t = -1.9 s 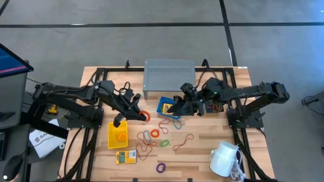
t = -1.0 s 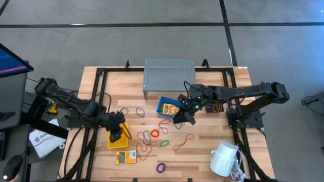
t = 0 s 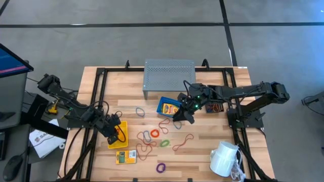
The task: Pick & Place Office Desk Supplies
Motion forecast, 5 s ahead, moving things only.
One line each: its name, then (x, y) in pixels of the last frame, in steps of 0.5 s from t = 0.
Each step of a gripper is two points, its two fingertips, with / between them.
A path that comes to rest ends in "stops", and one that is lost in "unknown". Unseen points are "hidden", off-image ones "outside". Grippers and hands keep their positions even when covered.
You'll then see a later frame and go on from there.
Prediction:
robot's left gripper: (118, 133)/(118, 134) (118, 135)/(120, 139) (133, 137)/(134, 140) (127, 157)/(127, 158) (120, 173)/(122, 173) (120, 166)/(121, 166) (115, 161)/(116, 161) (111, 162)/(112, 163) (117, 164)/(118, 164) (113, 160)/(114, 160) (115, 158)/(116, 158)
robot's right gripper: (173, 121)/(173, 118) (173, 121)/(173, 118) (173, 121)/(173, 119) (174, 126)/(174, 123) (175, 129)/(174, 126) (176, 132)/(175, 129) (175, 132)/(175, 129) stops

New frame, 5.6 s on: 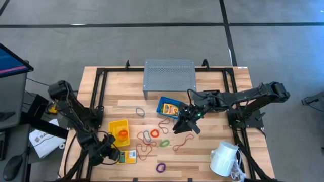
yellow crayon box: (126, 157) (128, 161) (131, 163) (137, 157) (145, 140) (153, 117) (159, 105) (161, 106) (164, 107) stops
robot's left gripper: (115, 155)/(118, 156) (118, 157)/(120, 158) (121, 166)/(121, 166) (130, 164)/(130, 164) (139, 148)/(139, 148) (150, 119)/(150, 119) (153, 106)/(153, 106) (160, 109)/(160, 109) (166, 109)/(166, 109) (164, 108)/(164, 108) (164, 107)/(164, 107)
robot's right gripper: (174, 133)/(173, 131) (175, 129)/(174, 126) (176, 127)/(175, 124) (176, 127)/(175, 125) (176, 127)/(175, 125) (175, 125)/(174, 122) (188, 108)/(187, 105) (198, 108)/(199, 105) stops

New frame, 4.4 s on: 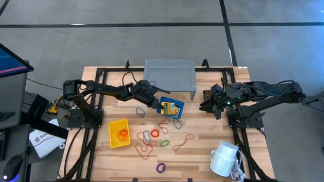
robot's left gripper: (163, 108)/(163, 108) (164, 107)/(164, 107) (164, 108)/(164, 108) (164, 106)/(165, 106) (164, 106)/(165, 107) (165, 104)/(166, 104) (166, 107)/(167, 107) (160, 120)/(160, 121) (142, 114)/(143, 117) (143, 118)/(143, 120) (142, 117)/(142, 120)

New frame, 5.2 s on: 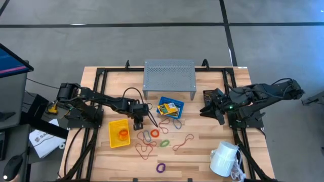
blue rubber band: hidden hidden hidden hidden hidden (146, 107) (147, 104) (149, 101) stops
robot's left gripper: (142, 116)/(142, 120) (140, 112)/(142, 118) (140, 112)/(141, 117) (140, 115)/(141, 118) (140, 119)/(140, 119) (146, 112)/(146, 112) (147, 101)/(147, 101) (150, 101)/(150, 101) stops
robot's right gripper: (200, 115)/(200, 112) (200, 115)/(200, 112) (200, 115)/(200, 112) (200, 115)/(200, 112) (200, 115)/(200, 112) (192, 114)/(190, 109) (170, 100)/(170, 94) (156, 98)/(156, 93) (153, 104)/(152, 99) stops

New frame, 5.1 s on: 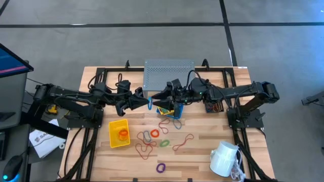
blue rubber band: (150, 103) (150, 104) (151, 103) (154, 102) (156, 100) (175, 99) (198, 99) (207, 101) (209, 103) stops
robot's left gripper: (149, 102)/(149, 102) (149, 102)/(149, 102) (152, 103)/(152, 103) (155, 104)/(155, 104) (154, 103)/(153, 104) (157, 94)/(154, 97) (148, 102)/(144, 106) (140, 102)/(139, 105) (143, 105)/(142, 107) stops
robot's right gripper: (153, 103)/(152, 97) (152, 100)/(152, 95) (152, 101)/(152, 96) (152, 97)/(152, 96) (154, 96)/(154, 96) (170, 94)/(170, 94) (195, 96)/(195, 96) (205, 98)/(205, 98) (209, 101)/(209, 101) (215, 102)/(215, 102) (217, 100)/(217, 100)

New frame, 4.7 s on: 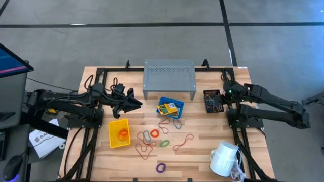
robot's right gripper: (217, 101)/(217, 101) (216, 99)/(216, 99) (213, 98)/(217, 97) (209, 98)/(213, 97) (194, 110)/(194, 108) (186, 136)/(186, 133) (186, 142)/(185, 139) (186, 145)/(185, 142) (188, 144)/(187, 141) (188, 141)/(188, 141) (183, 134)/(183, 134)

